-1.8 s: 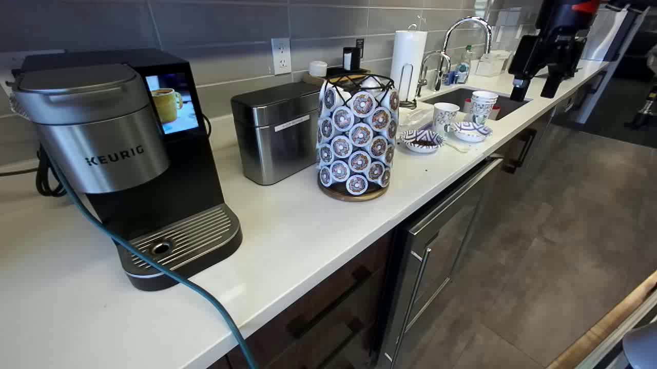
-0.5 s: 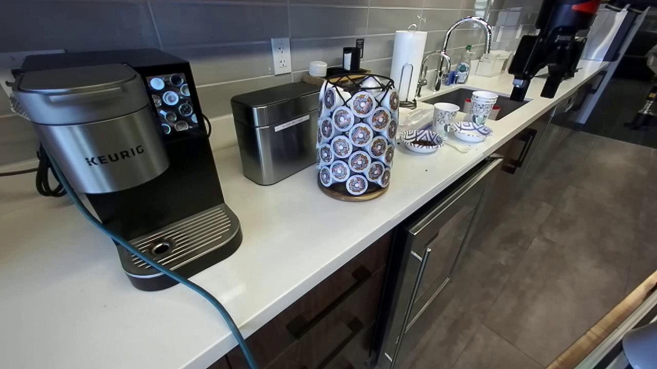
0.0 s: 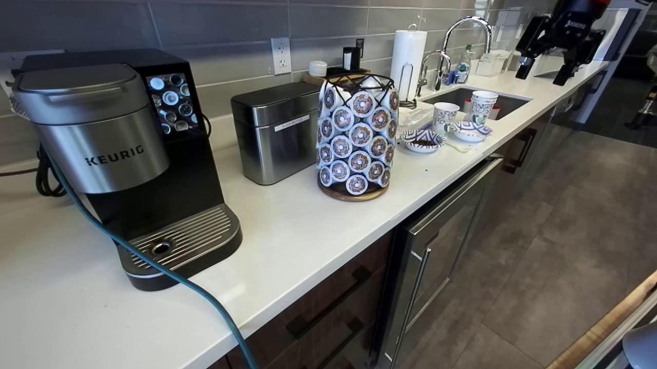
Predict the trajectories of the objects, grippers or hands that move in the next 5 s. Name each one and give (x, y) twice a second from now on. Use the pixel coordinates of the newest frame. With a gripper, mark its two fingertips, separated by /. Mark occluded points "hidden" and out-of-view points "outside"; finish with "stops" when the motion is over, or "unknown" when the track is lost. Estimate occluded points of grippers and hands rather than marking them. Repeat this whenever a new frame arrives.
gripper: (556, 85)/(522, 81) (522, 80)/(488, 64) (513, 81)/(478, 66) (498, 89)/(464, 70) (472, 93)/(439, 77) (439, 89)/(410, 72) (433, 90)/(405, 73) (420, 95)/(394, 81) (410, 93)/(384, 84) (401, 99)/(376, 95) (397, 102)/(372, 99)

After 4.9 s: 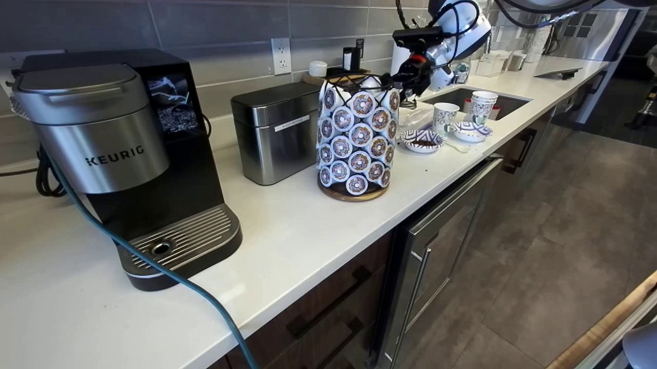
white coffee pod: hidden hidden hidden hidden hidden hidden hidden (396, 95) (401, 97) (412, 106) (417, 114)
gripper: (398, 102)/(372, 99) (390, 104)/(370, 102) (386, 104)/(372, 103) (390, 101)/(376, 100) (392, 97)/(379, 96) (394, 98)/(380, 98) (396, 101)/(382, 99) (401, 102)/(388, 100) (407, 105)/(394, 102) (419, 110)/(405, 106) (423, 115)/(409, 110)

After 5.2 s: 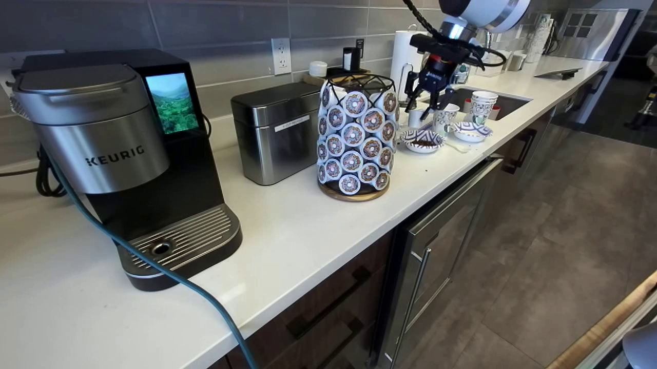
white coffee pod: (416, 118) (422, 130) (424, 142) (426, 153) stops
gripper: (422, 120)/(408, 113) (428, 132)/(414, 124) (432, 142)/(418, 135) (433, 153)/(419, 146) (437, 155)/(415, 144) (434, 143)/(409, 128) (425, 123)/(398, 109) (420, 131)/(392, 120) (408, 137)/(381, 127) (398, 145)/(373, 135) (393, 150)/(369, 141)

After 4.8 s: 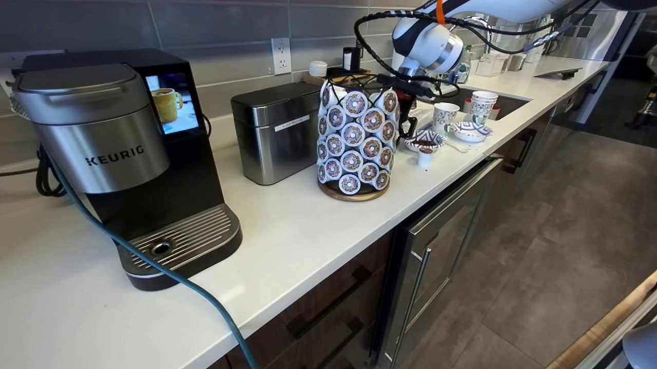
white coffee pod: hidden hidden hidden hidden hidden (398, 126) (413, 103) (406, 84) (399, 79) (394, 77) (389, 76)
gripper: (395, 149)/(370, 139) (391, 152)/(368, 143) (388, 153)/(367, 146) (383, 153)/(369, 148) (384, 149)/(370, 145) (402, 130)/(385, 127) (426, 101)/(408, 97) (417, 89)/(401, 82) (404, 80)/(390, 71) (403, 80)/(389, 73) (397, 83)/(382, 78)

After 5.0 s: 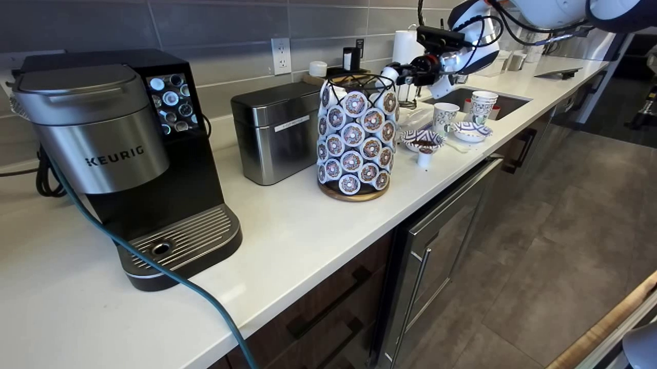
white coffee pod: (389, 76) (384, 78) (378, 81) (376, 85) stops
gripper: (397, 83)/(382, 78) (390, 86)/(375, 83) (387, 85)/(372, 84) (386, 89)/(370, 89) (388, 87)/(371, 89) (385, 88)/(369, 93) (391, 90)/(375, 96) (393, 90)/(377, 97) (392, 90)/(376, 97) (384, 90)/(370, 95) (385, 90)/(370, 95)

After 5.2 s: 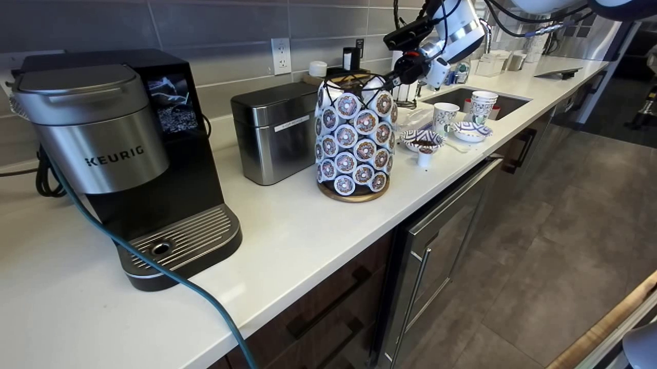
gripper: (386, 90)/(371, 95) (394, 92)/(368, 100) (395, 93)/(369, 99) (399, 93)/(374, 96) (424, 95)/(395, 97) (454, 105)/(421, 105) (458, 120)/(426, 114) (463, 121)/(431, 116) (453, 135)/(423, 130) (449, 146)/(420, 140) (446, 153)/(417, 147)

